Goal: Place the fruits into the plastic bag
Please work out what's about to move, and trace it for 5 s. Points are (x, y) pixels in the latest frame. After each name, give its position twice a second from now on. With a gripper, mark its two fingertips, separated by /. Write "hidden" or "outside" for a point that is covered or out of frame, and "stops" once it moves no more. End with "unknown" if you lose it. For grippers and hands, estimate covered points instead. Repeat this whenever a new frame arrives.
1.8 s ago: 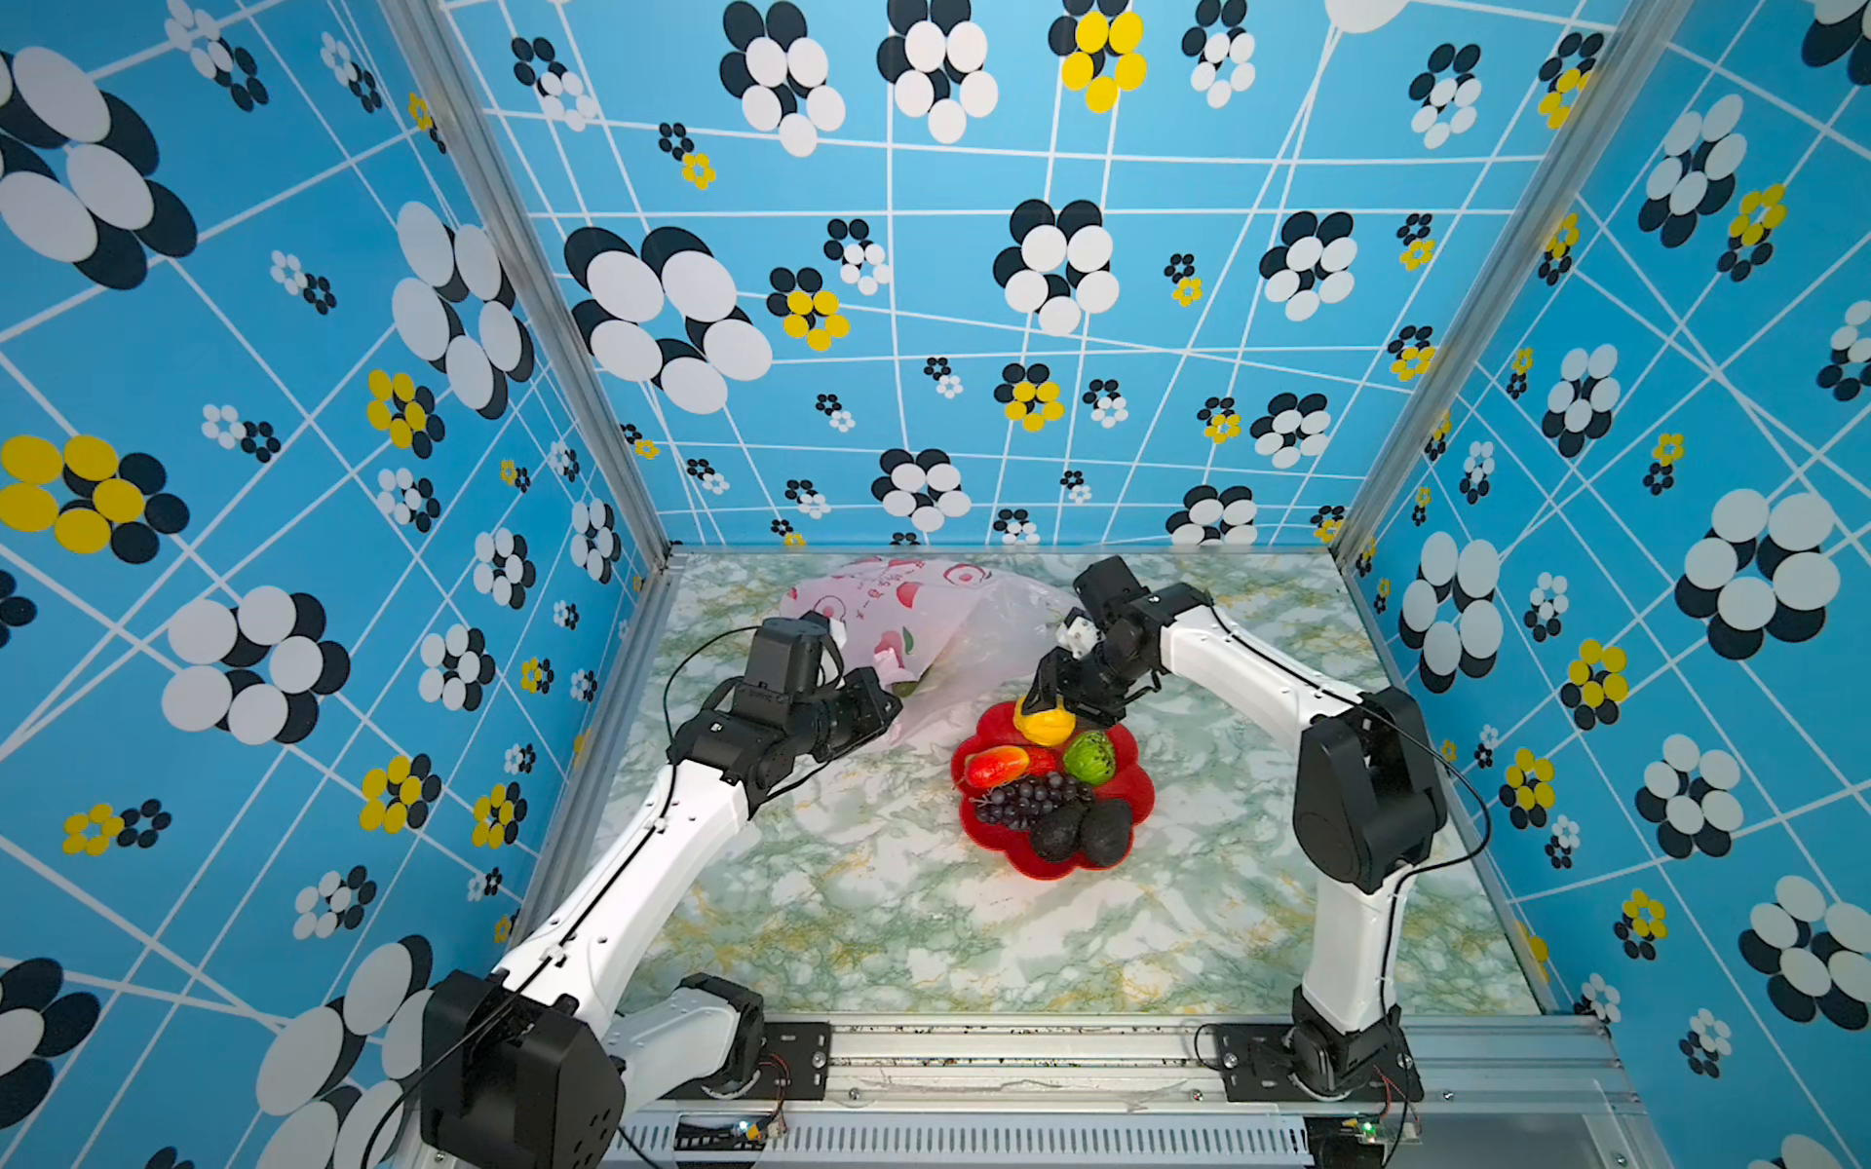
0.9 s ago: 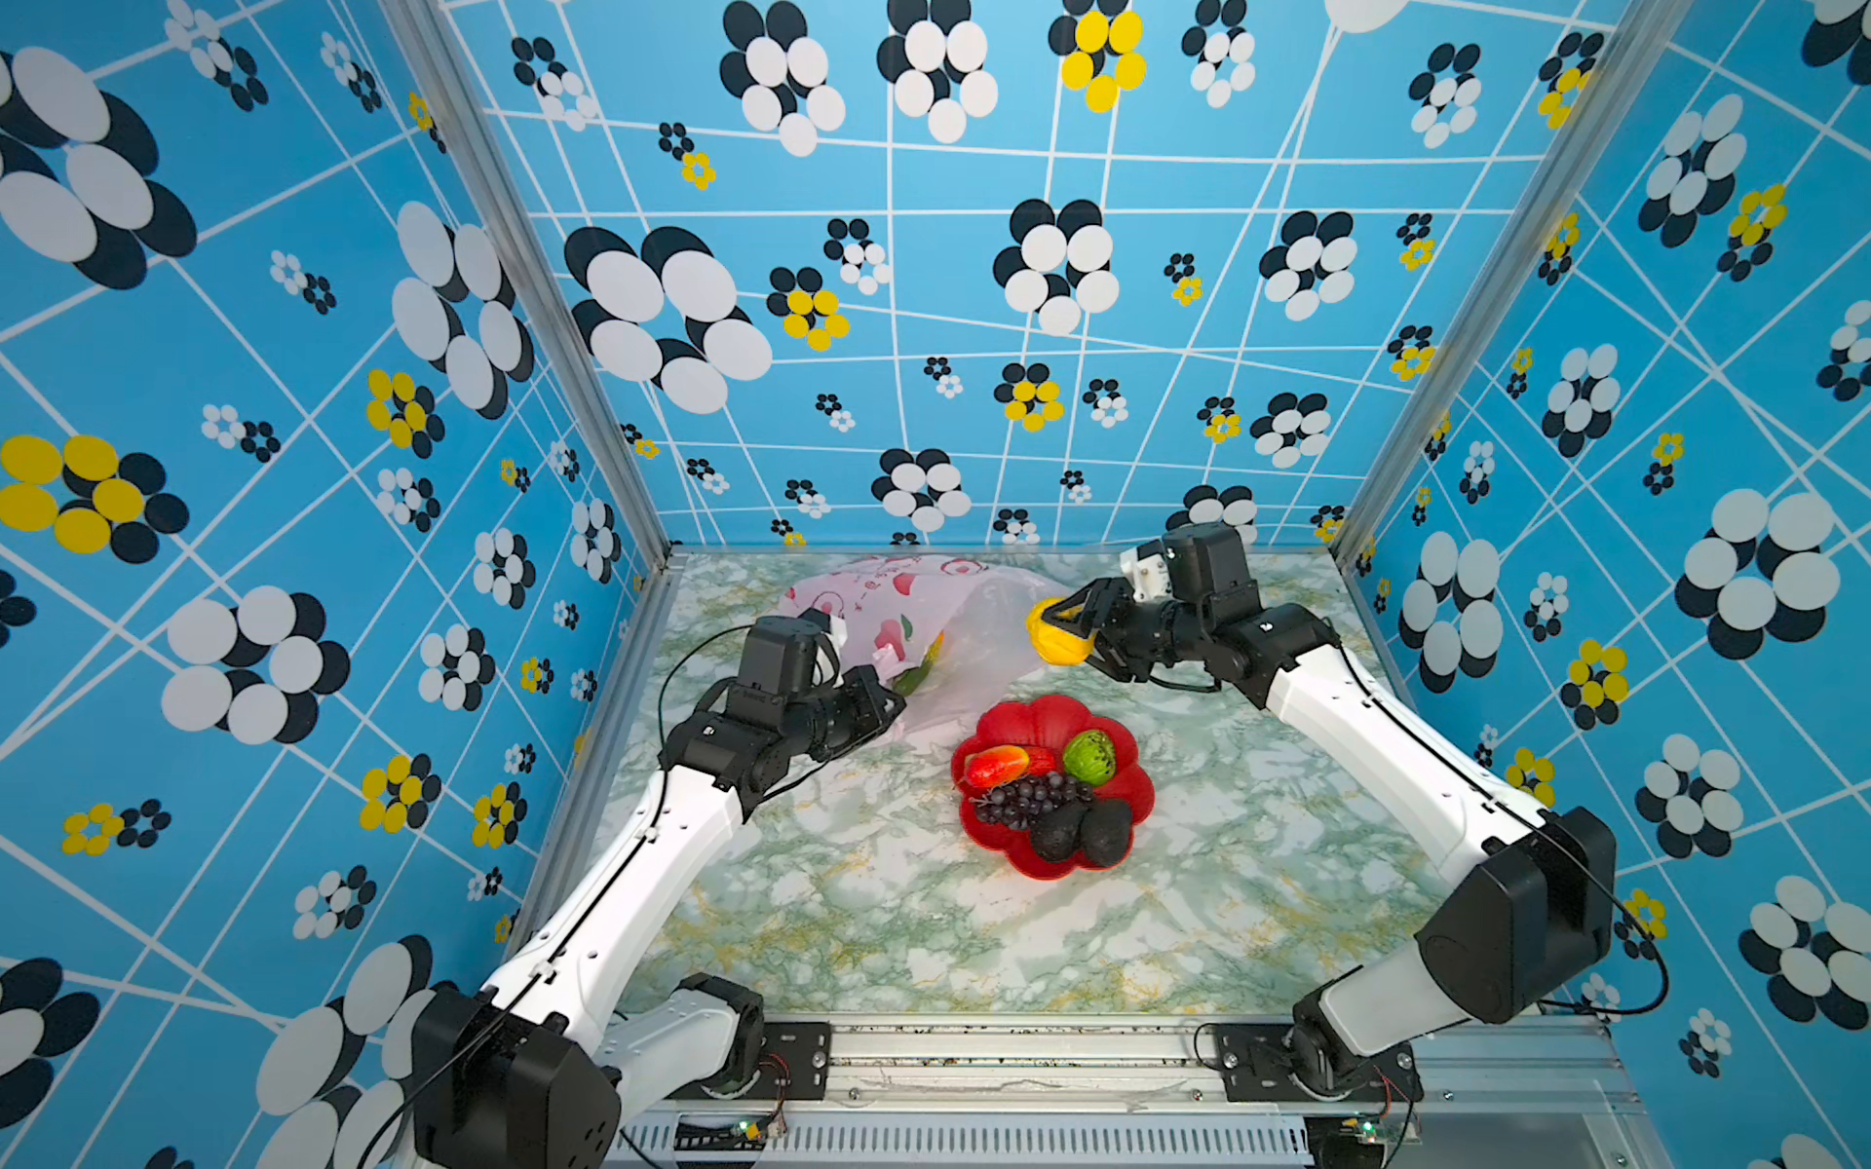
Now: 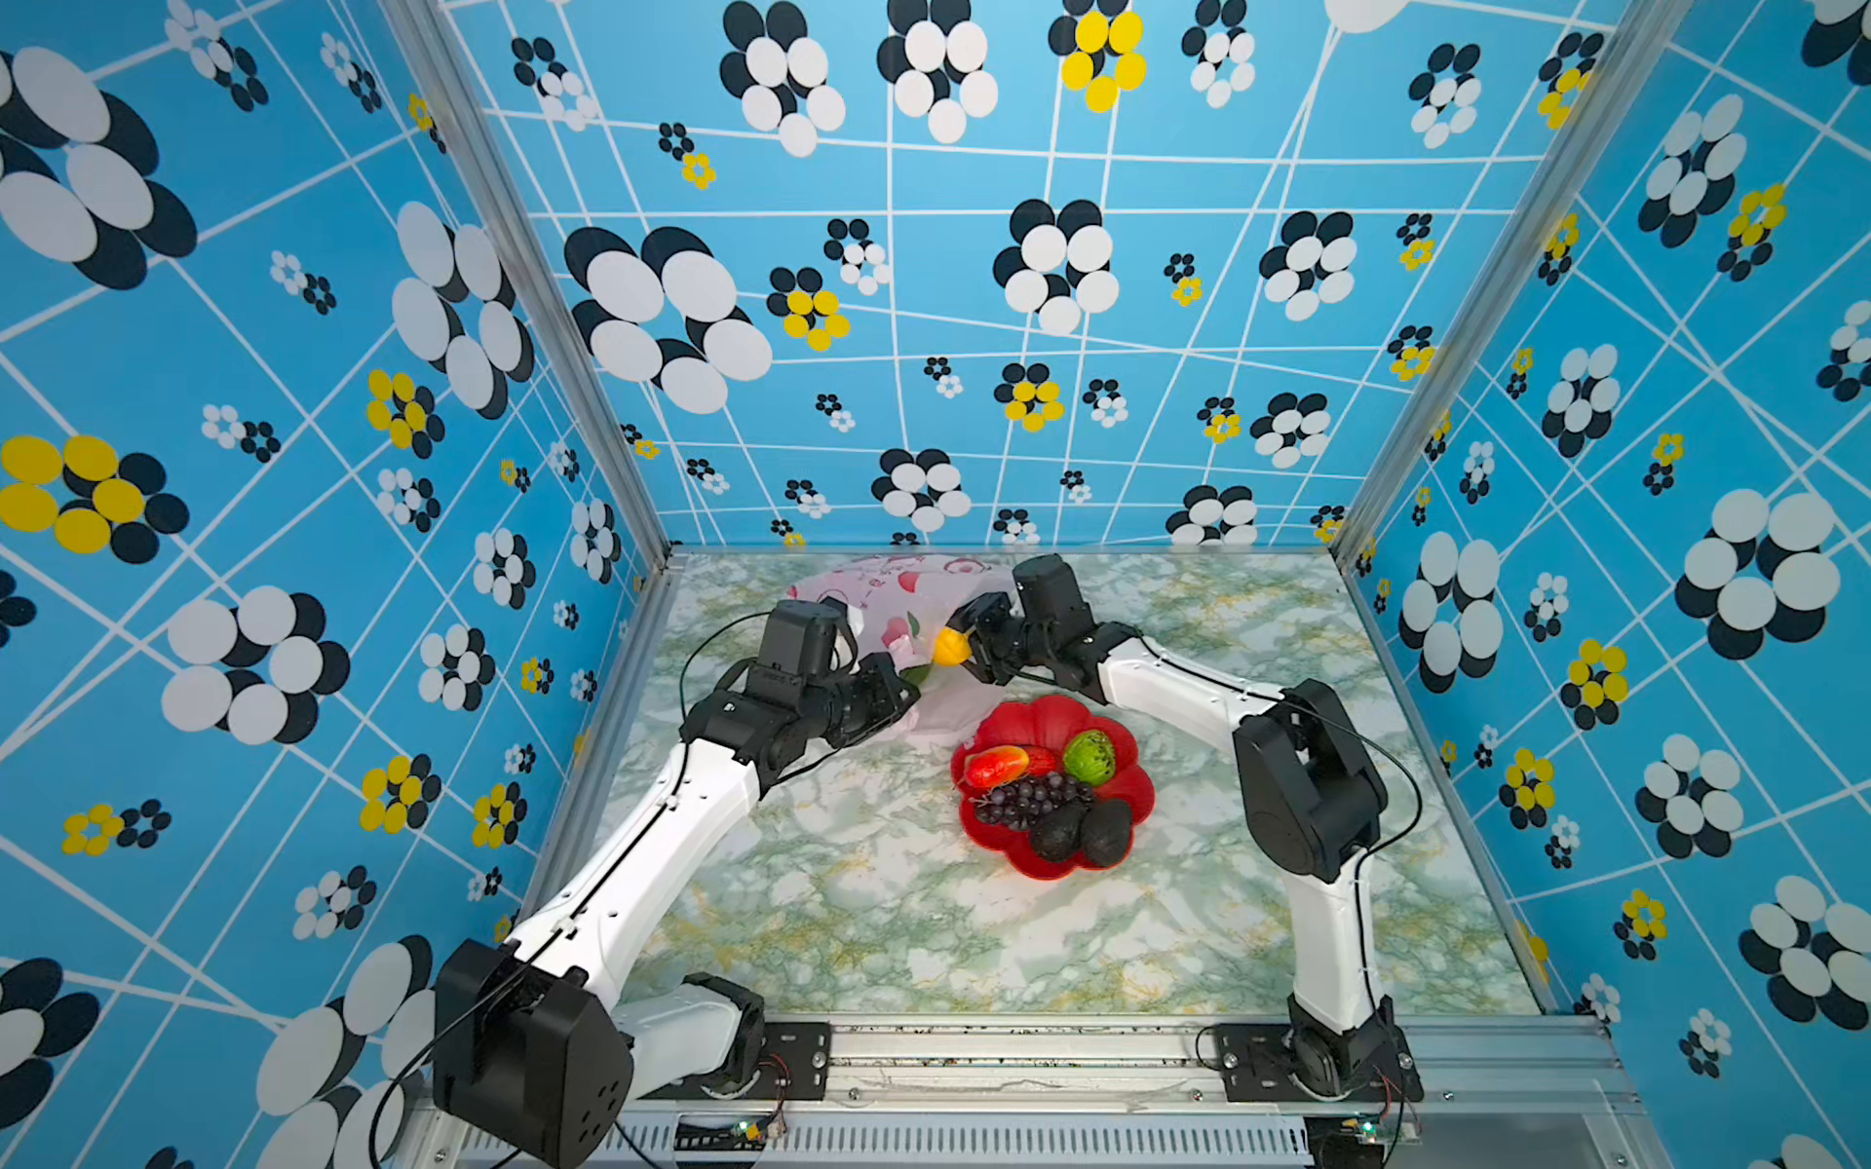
robot's left gripper: (919, 689)/(921, 688) (932, 691)/(933, 691) (931, 691)/(933, 690) (923, 688)/(924, 688) (909, 689)/(909, 689) (904, 697)/(905, 696) (900, 704)/(900, 704) (898, 707)/(898, 707) (884, 715)/(884, 715) stops
robot's right gripper: (939, 618)/(953, 650) (897, 634)/(911, 672) (882, 610)/(899, 670) (897, 605)/(920, 663) (954, 622)/(989, 674) (999, 703)/(1055, 726) (999, 753)/(1054, 755) (972, 752)/(1025, 746) (966, 766)/(1020, 758) stops

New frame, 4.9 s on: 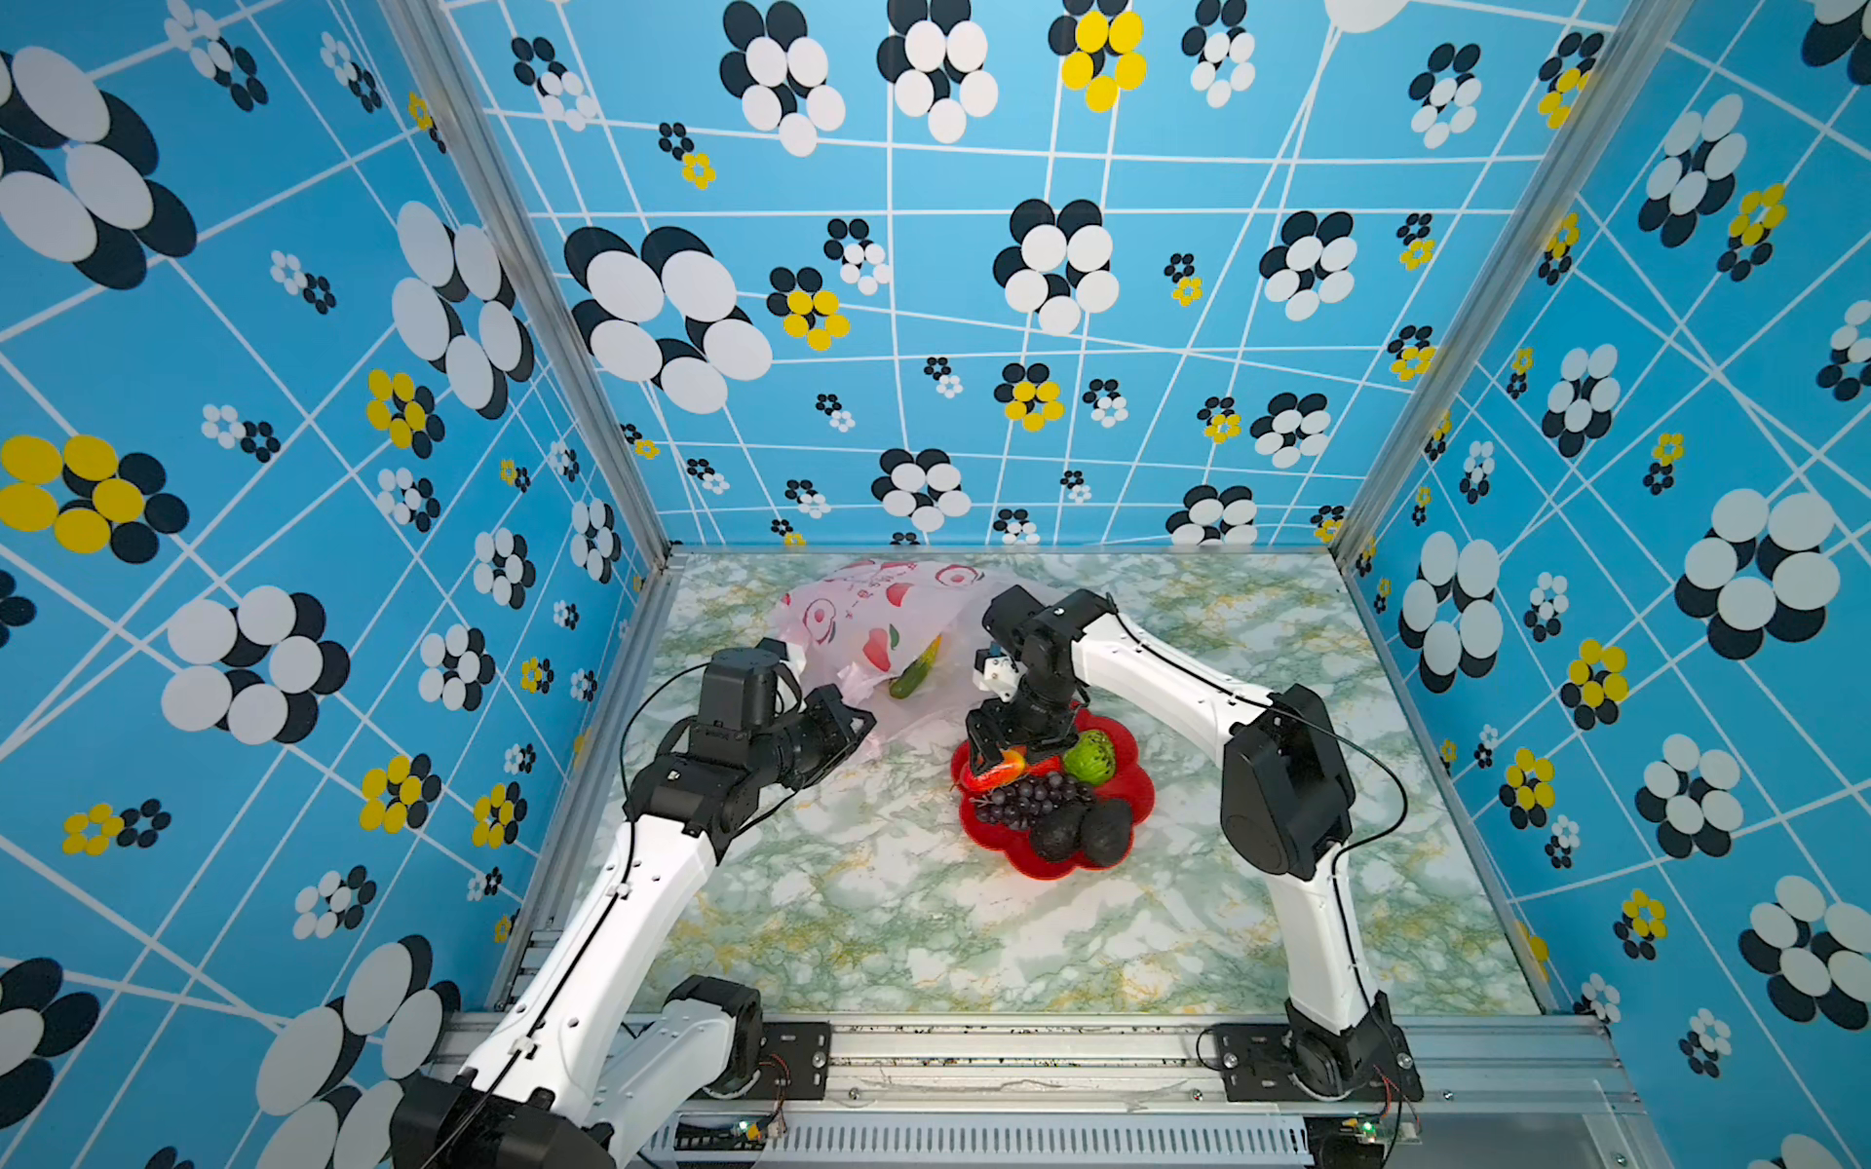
small red-orange mango: (991, 769) (991, 769) (994, 769) (1012, 757) (1034, 747) (1032, 754) (1032, 755) (1033, 757) (1035, 759) (1038, 760) (1021, 705)
robot's right gripper: (975, 772)/(1027, 761) (973, 774)/(1022, 765) (977, 773)/(1013, 767) (997, 741)/(1027, 739) (1037, 729)/(1065, 738) (1020, 694)/(1057, 708) (1008, 756)/(1055, 756) (1006, 758)/(1051, 756) (1005, 750)/(1040, 748) (1012, 743)/(1041, 743) (1019, 695)/(1041, 715)

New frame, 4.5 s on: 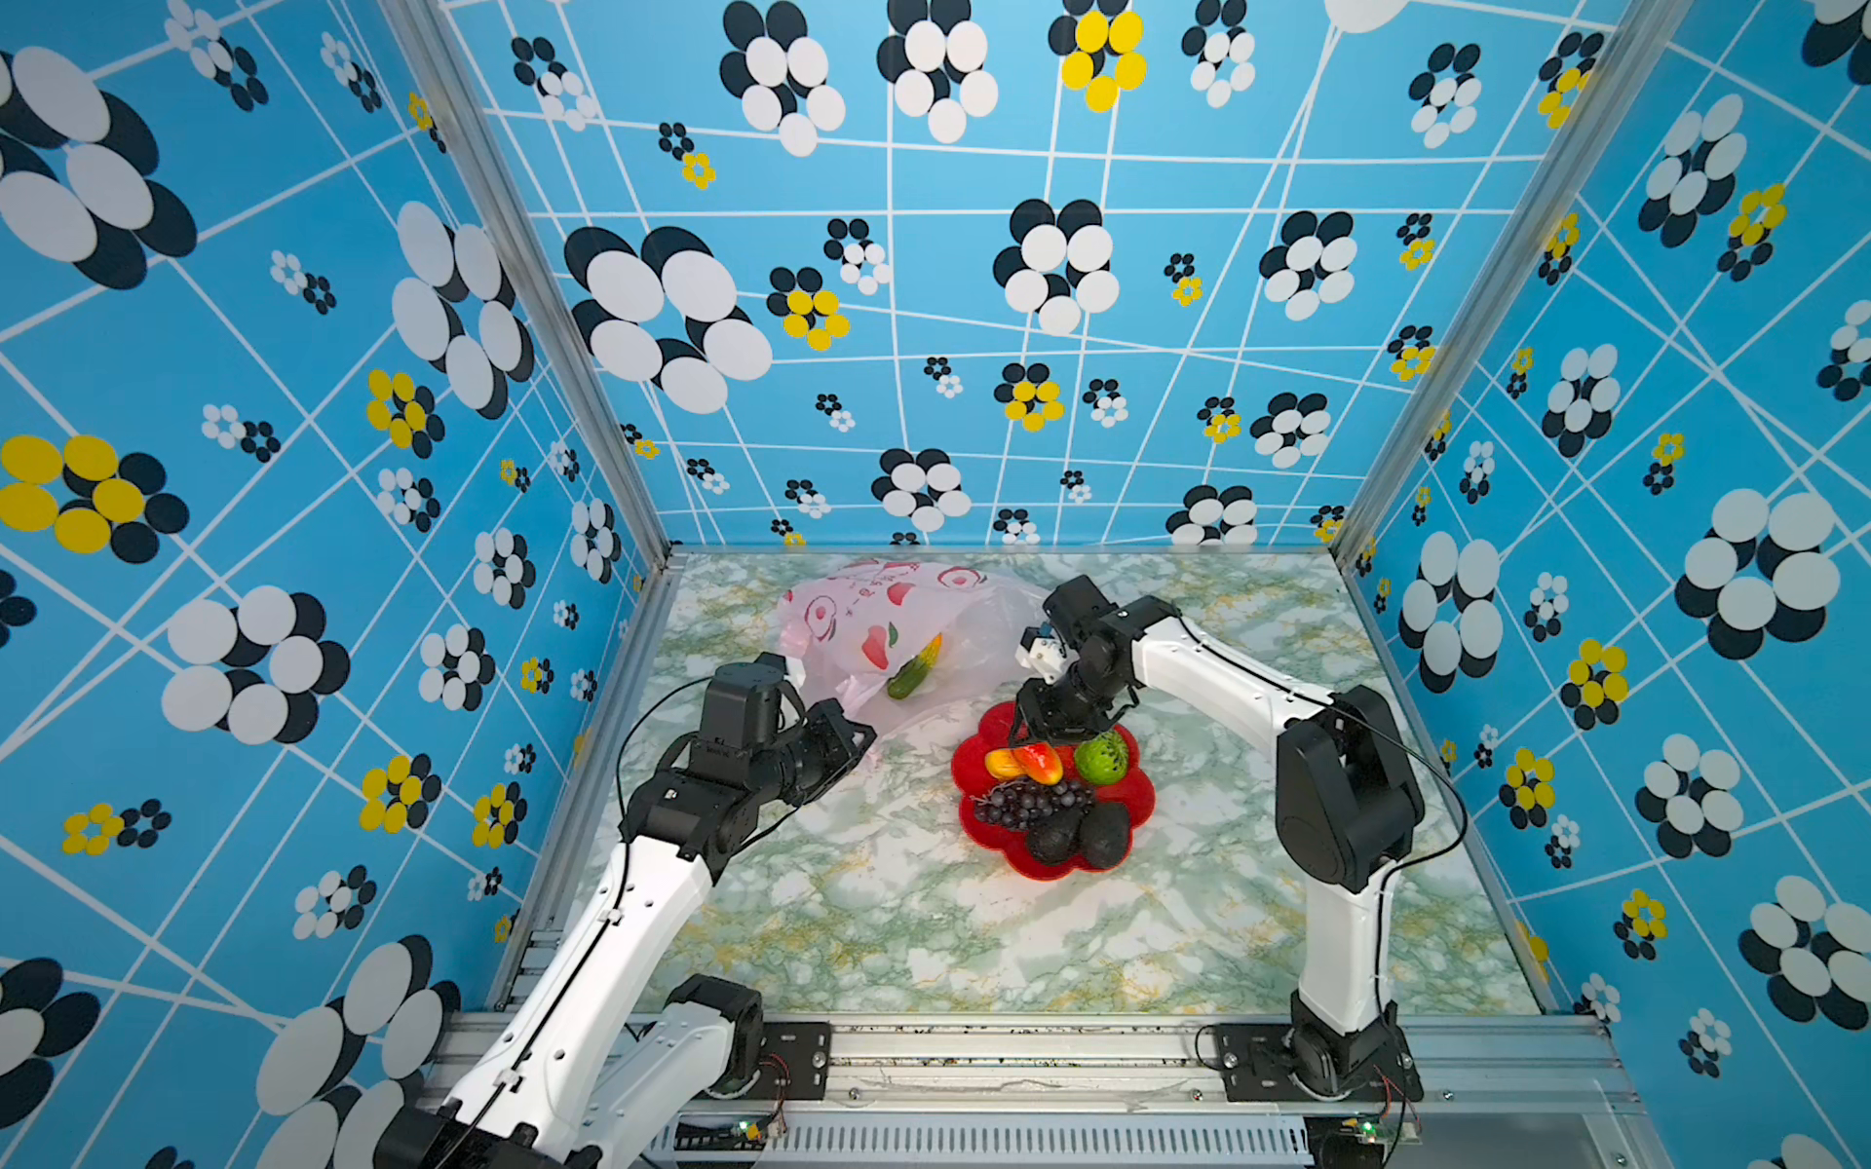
small red-orange mango: (1038, 760) (1021, 705) (973, 668) (922, 652) (909, 637) (912, 641) (915, 646) stops
robot's left gripper: (875, 730)/(876, 730) (880, 726)/(880, 726) (889, 727)/(889, 727) (891, 723)/(891, 722) (885, 719)/(885, 719) (880, 728)/(880, 728) (890, 723)/(890, 722) (891, 733)/(891, 732) (895, 744)/(895, 744) (897, 748)/(897, 748) (906, 755)/(906, 755)
robot's right gripper: (1012, 743)/(1041, 743) (1019, 695)/(1041, 715) (978, 625)/(989, 654) (890, 630)/(907, 665) (911, 613)/(952, 658) (1064, 689)/(1133, 709) (1090, 765)/(1156, 778) (1081, 763)/(1141, 774) (1077, 756)/(1135, 766) (1078, 748)/(1119, 754) (1085, 735)/(1120, 743)

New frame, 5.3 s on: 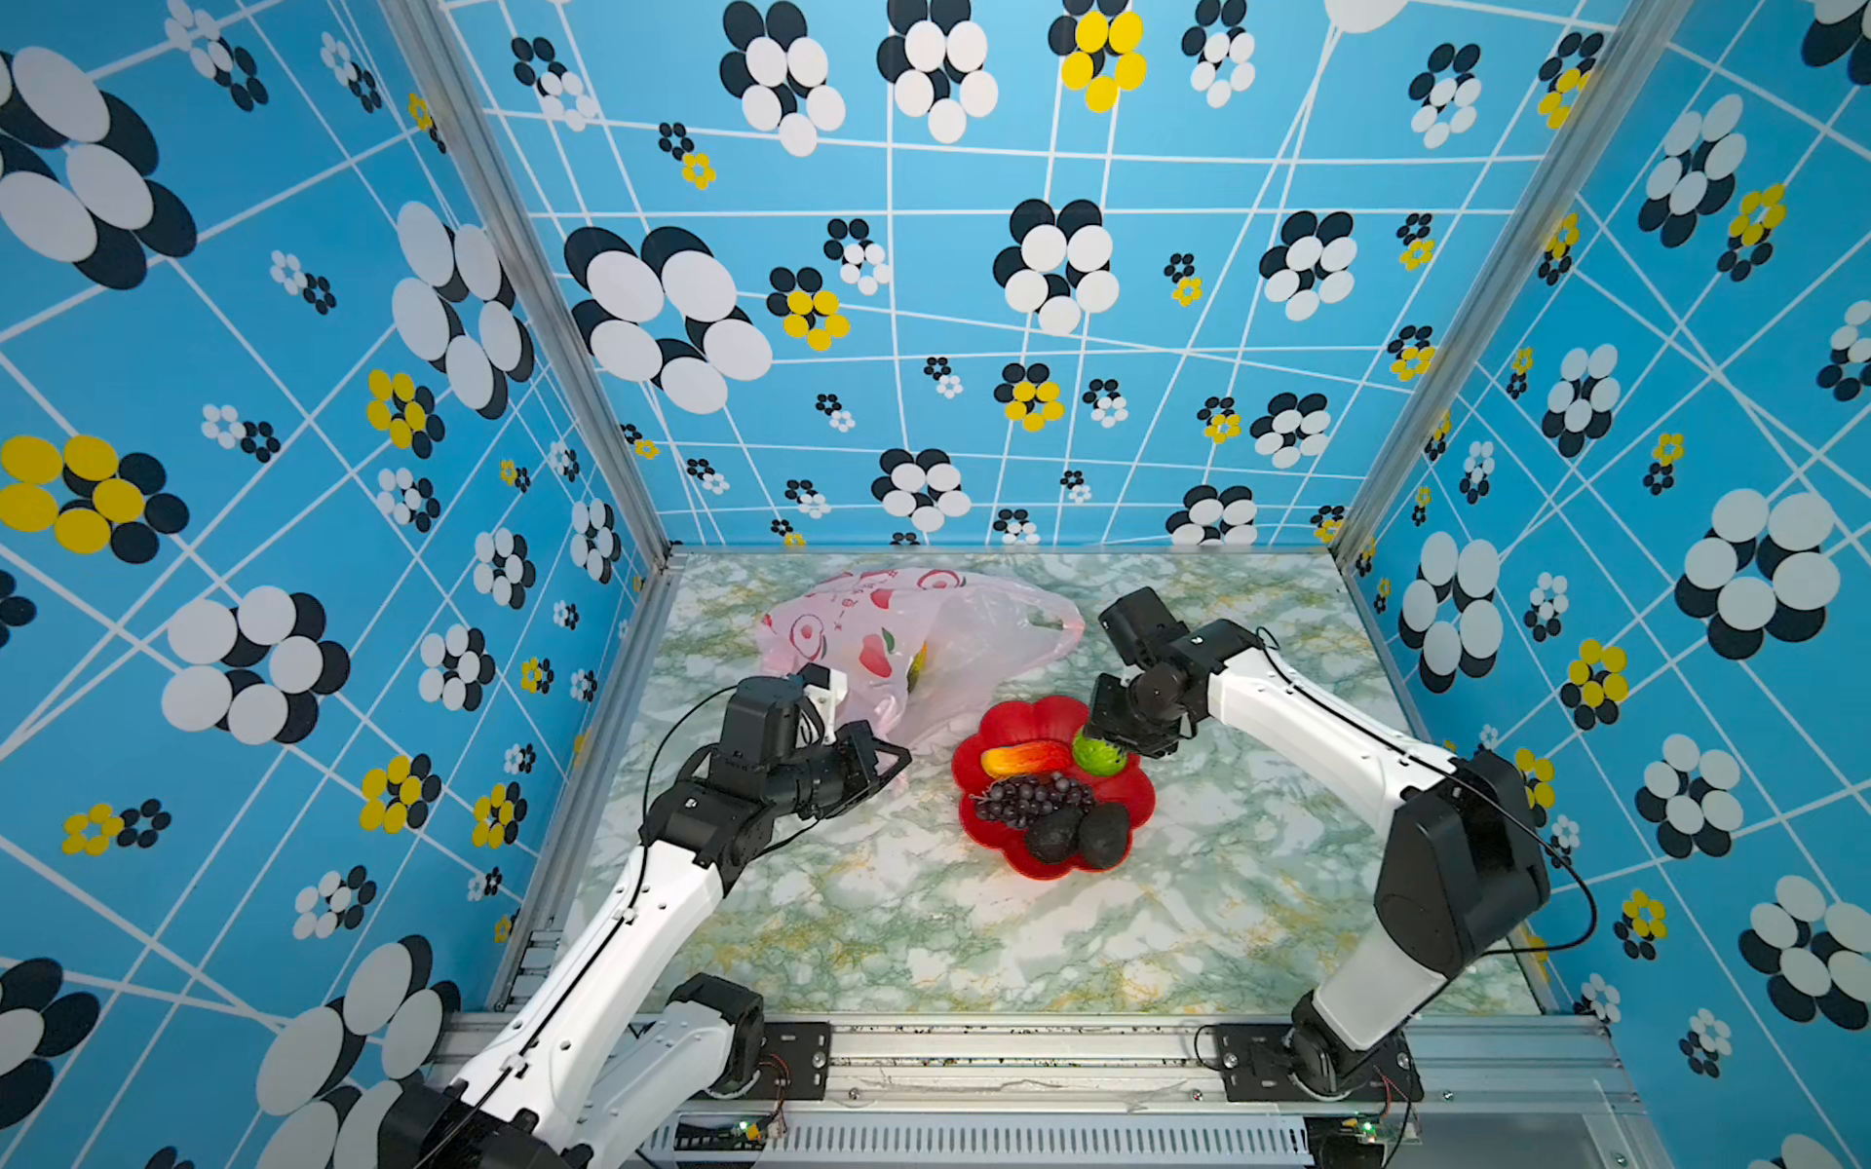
bumpy green fruit: (1099, 748) (1076, 751) (1070, 731) (1020, 698) (976, 669) hidden hidden hidden hidden hidden hidden
robot's left gripper: (911, 753)/(911, 753) (915, 752)/(915, 752) (924, 751)/(924, 751) (930, 744)/(930, 743) (931, 745)/(932, 745) (937, 740)/(937, 740) (936, 740)/(937, 740) (954, 738)/(955, 738) stops
robot's right gripper: (1087, 732)/(1121, 744) (1074, 729)/(1100, 753) (1072, 712)/(1094, 738) (1059, 692)/(1080, 718) (960, 640)/(981, 664) (866, 638)/(886, 667) (892, 636)/(926, 676) (964, 649)/(1011, 680) (1051, 775)/(1123, 784) (1072, 830)/(1145, 832) (1072, 845)/(1136, 845)

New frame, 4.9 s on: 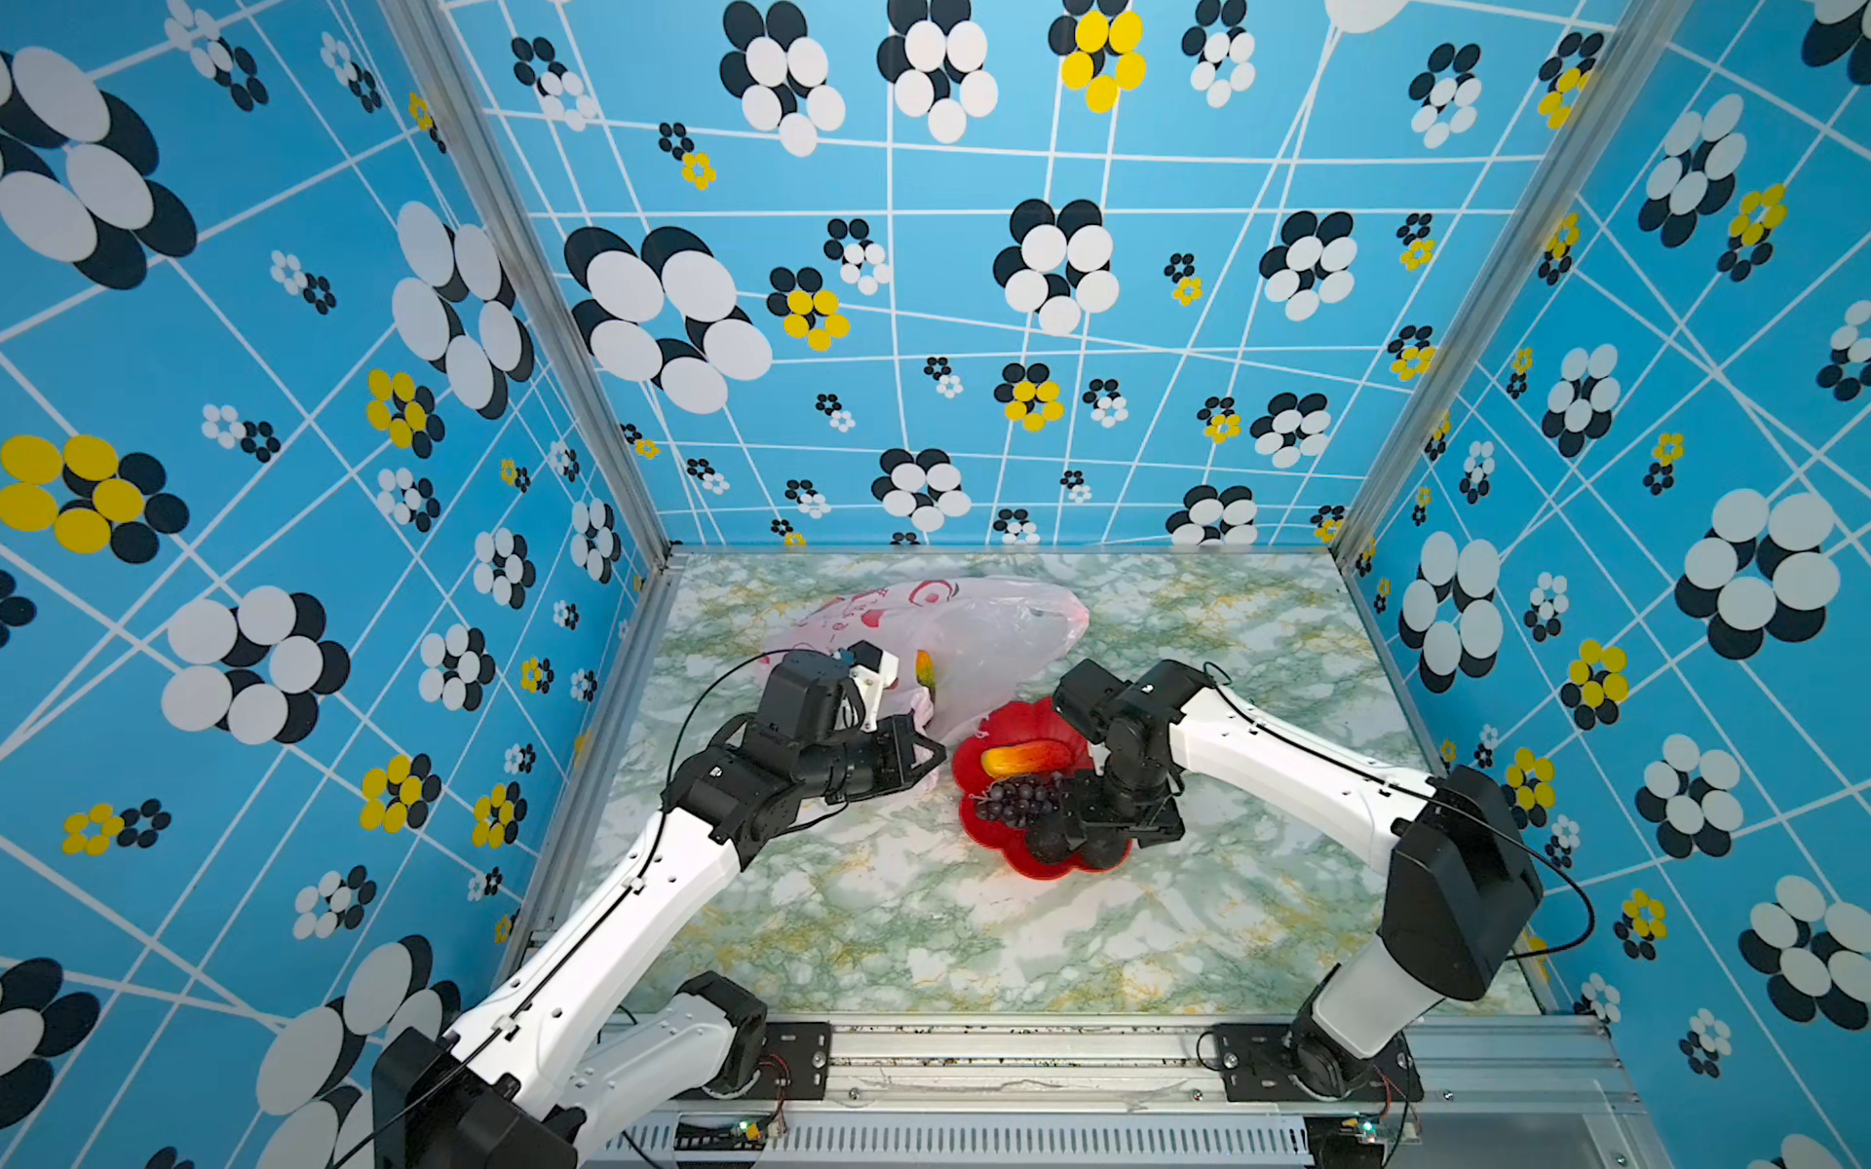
dark avocado: (1105, 836) (1102, 836) (1099, 830) (1088, 791) (1017, 737) (981, 704) (962, 679) hidden hidden hidden hidden
robot's right gripper: (1073, 844)/(1139, 844) (1079, 848)/(1131, 845) (1078, 835)/(1120, 833) (1081, 812)/(1122, 814) (986, 730)/(1017, 747) (952, 687)/(978, 707) (918, 664)/(944, 688) (924, 655)/(962, 691) (1033, 678)/(1095, 714) (1036, 826)/(1115, 846) (1021, 832)/(1088, 847)

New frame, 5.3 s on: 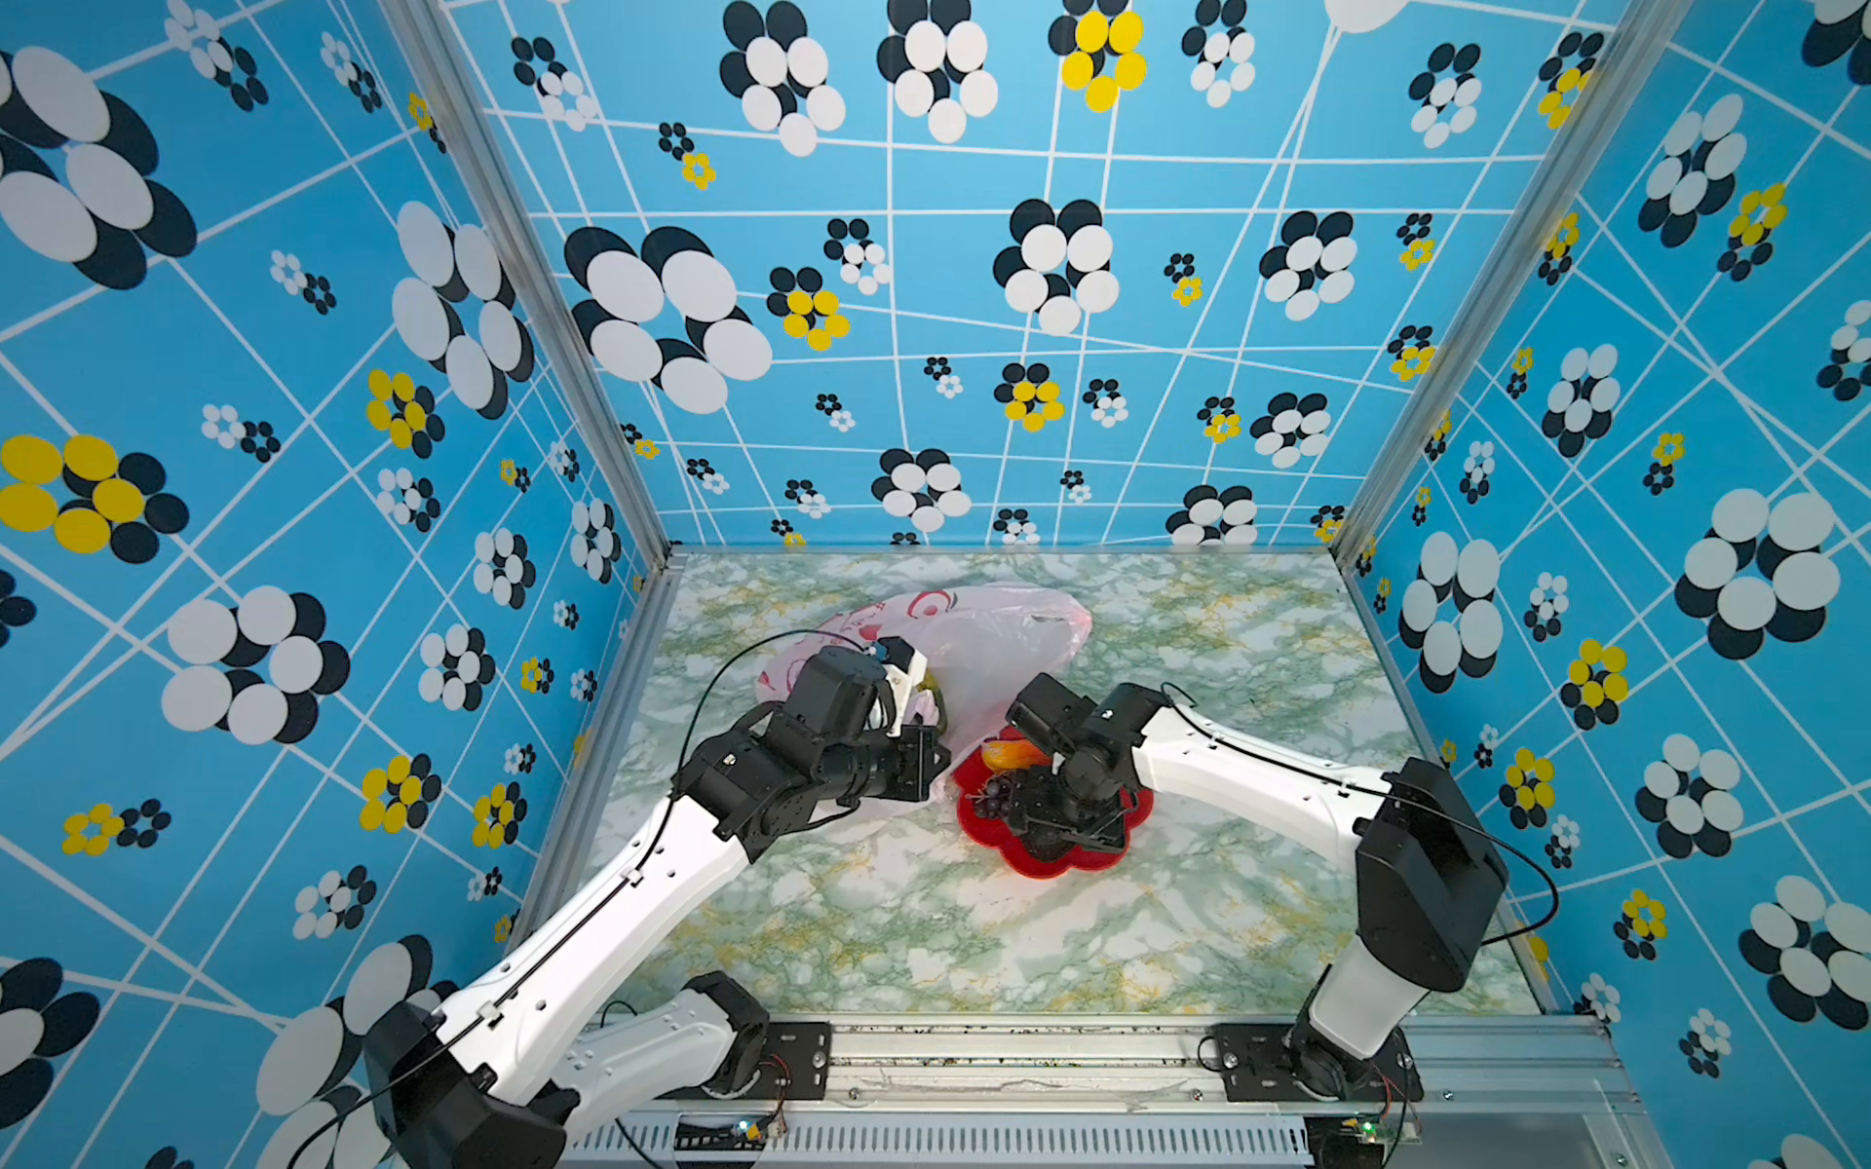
dark avocado: (1052, 830) (1049, 833) (1049, 833) (1050, 832) (1053, 825) (1051, 795) (1006, 732) (945, 683) hidden hidden hidden
robot's right gripper: (1016, 830)/(1081, 845) (1006, 821)/(1067, 834) (1024, 833)/(1092, 841) (1023, 829)/(1089, 836) (1029, 826)/(1078, 832) (1048, 803)/(1098, 815) (956, 681)/(997, 704) (886, 687)/(923, 713) (875, 643)/(928, 679) (876, 623)/(931, 657) (907, 602)/(969, 632)

